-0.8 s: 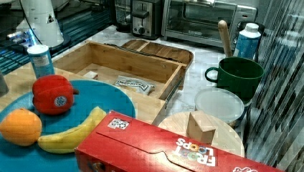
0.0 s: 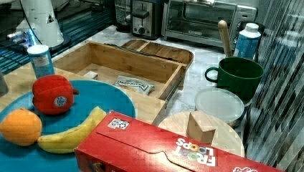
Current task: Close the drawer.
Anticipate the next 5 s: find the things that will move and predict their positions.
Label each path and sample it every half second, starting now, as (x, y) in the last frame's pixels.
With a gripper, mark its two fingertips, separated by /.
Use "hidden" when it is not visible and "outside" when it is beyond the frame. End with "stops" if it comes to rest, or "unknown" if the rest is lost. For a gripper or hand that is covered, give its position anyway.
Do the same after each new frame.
wooden drawer with black handle: (122, 73) (122, 73) (122, 73) (122, 73) (122, 73) (121, 73) (119, 74) (112, 80) (100, 88) (88, 96) hidden
robot gripper: outside (145, 10)/(147, 10) (150, 13)/(152, 13) (155, 16)/(157, 16) (156, 34)/(158, 33) (144, 46)/(146, 45) (137, 52)/(140, 51) (132, 59)/(134, 58) (126, 66)/(129, 65) (121, 74)/(124, 72) (114, 80)/(117, 78)

